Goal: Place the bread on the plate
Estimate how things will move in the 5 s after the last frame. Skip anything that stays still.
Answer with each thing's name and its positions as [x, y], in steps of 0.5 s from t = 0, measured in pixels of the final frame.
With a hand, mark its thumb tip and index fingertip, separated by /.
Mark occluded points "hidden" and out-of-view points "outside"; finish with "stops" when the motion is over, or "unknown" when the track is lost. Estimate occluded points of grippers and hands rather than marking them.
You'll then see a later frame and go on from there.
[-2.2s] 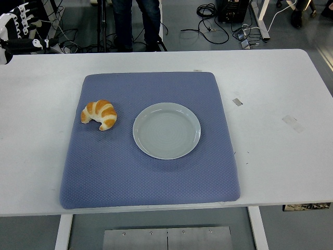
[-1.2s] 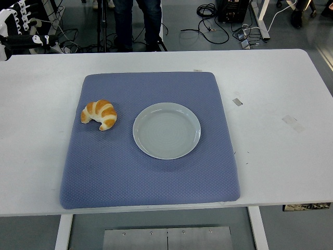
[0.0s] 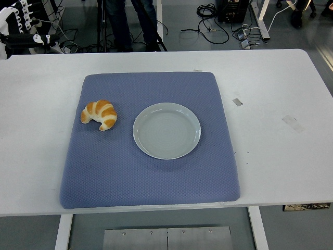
white and black robot hand: [59, 37]/[41, 21] [75, 49]/[63, 7] [90, 72]/[85, 26] [99, 99]/[105, 55] [98, 116]/[109, 77] [88, 119]/[103, 84] [94, 119]/[111, 92] [95, 121]/[113, 98] [96, 122]/[114, 100] [99, 122]/[114, 106] [99, 118]/[111, 106]

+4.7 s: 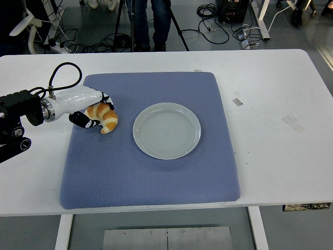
croissant: [101, 117] [100, 112] [101, 103] [141, 100] [168, 113] [166, 118] [167, 123] stops
white and black robot hand: [100, 122]/[113, 109] [99, 115]/[110, 104] [100, 104]/[111, 94] [141, 100]/[152, 92] [168, 113]/[180, 106] [166, 119]/[178, 111] [167, 123]/[179, 115] [164, 128]/[188, 107] [145, 74]/[159, 41] [116, 39]/[114, 10] [87, 26]/[76, 8]

